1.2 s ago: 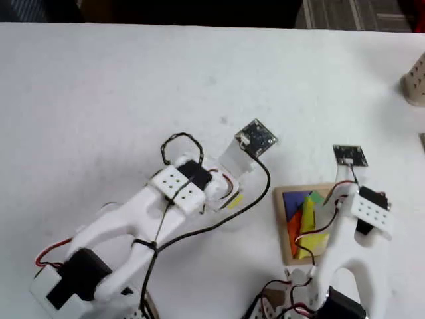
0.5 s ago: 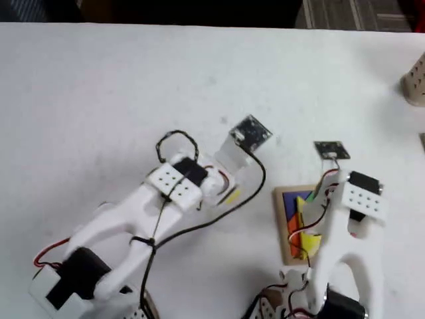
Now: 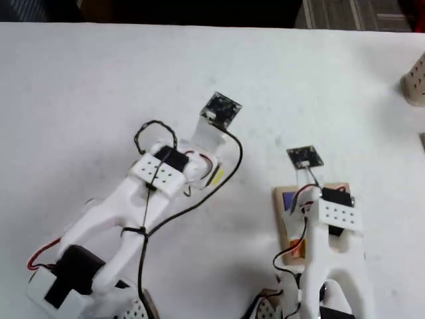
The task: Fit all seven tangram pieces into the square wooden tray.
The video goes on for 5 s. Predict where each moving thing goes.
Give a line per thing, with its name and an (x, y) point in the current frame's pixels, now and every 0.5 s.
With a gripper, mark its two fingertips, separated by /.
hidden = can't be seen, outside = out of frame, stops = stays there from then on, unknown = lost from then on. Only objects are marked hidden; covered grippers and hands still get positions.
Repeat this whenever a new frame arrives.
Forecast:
yellow triangle tangram piece: hidden (325, 217) (325, 218) (325, 219) (327, 219) (329, 219) (330, 220) (328, 226) (325, 237) (323, 245) (323, 245)
left gripper: (209, 174)/(197, 166) (205, 172)/(197, 166) (193, 163)/(185, 158) (180, 153)/(172, 149) (177, 150)/(168, 146) (177, 150)/(168, 146) (171, 149)/(163, 145) (163, 146)/(155, 144) (163, 146)/(155, 144) (163, 146)/(155, 144) (137, 159)/(129, 158)
right gripper: (297, 224)/(316, 222) (316, 229)/(334, 224) (322, 230)/(340, 225) (328, 232)/(345, 225) (332, 234)/(350, 228) (344, 231)/(361, 225) (350, 209)/(367, 207) (337, 198)/(356, 200) (329, 212)/(346, 213) (324, 230)/(342, 228) (315, 227)/(333, 225)

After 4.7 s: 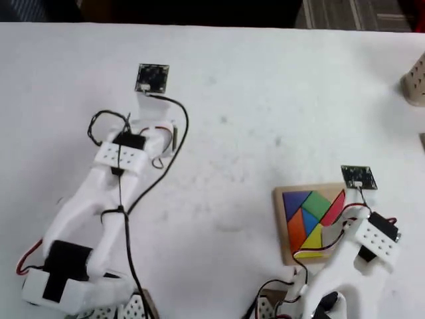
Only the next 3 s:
left gripper: (163, 148)/(154, 145) (120, 167)/(112, 167) (102, 218)/(93, 218) (104, 222)/(96, 222) (106, 225)/(98, 225) stops
right gripper: (326, 233)/(345, 232) (308, 223)/(326, 221) (284, 232)/(302, 229) (286, 233)/(304, 230) stops

